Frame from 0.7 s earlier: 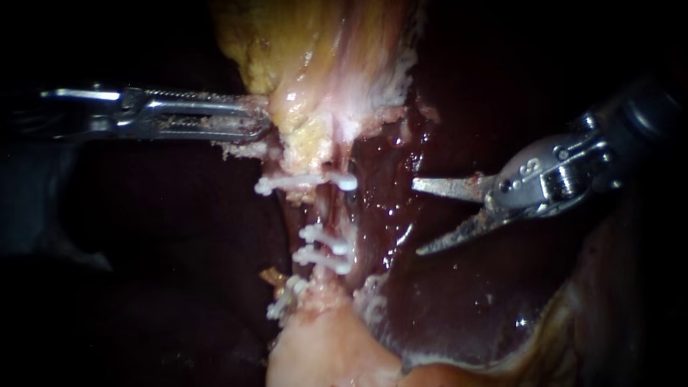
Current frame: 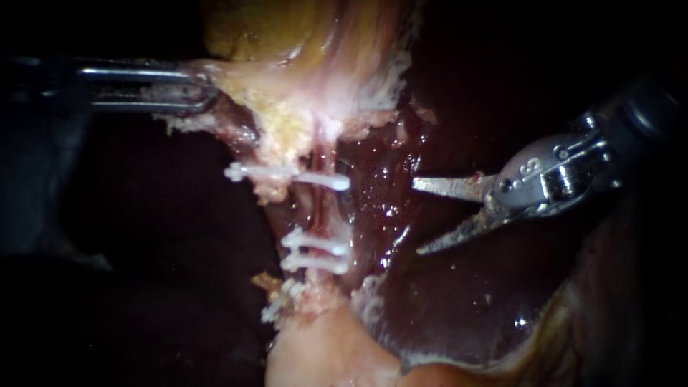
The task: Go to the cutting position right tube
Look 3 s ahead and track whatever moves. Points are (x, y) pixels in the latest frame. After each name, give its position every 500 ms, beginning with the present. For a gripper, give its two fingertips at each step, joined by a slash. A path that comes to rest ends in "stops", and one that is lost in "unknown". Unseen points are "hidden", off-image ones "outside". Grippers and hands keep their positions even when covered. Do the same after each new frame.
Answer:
yellowish gallbladder: (307, 69) (295, 67) (297, 69) (297, 69) (295, 68) stops
reddish tube with white clips: (321, 207) (308, 206) (310, 208) (310, 209) (306, 207) (300, 207) (295, 207)
left gripper: (217, 78)/(217, 100) (189, 66)/(189, 88) (191, 73)/(191, 97) (191, 74)/(191, 98) (188, 70)/(188, 94) (186, 67)/(186, 91) (184, 65)/(184, 88)
right gripper: (413, 184)/(416, 253) (413, 184)/(416, 253) (397, 183)/(396, 251) (353, 190)/(342, 252) (310, 197)/(291, 251) (273, 198)/(260, 250) (235, 200)/(229, 249)

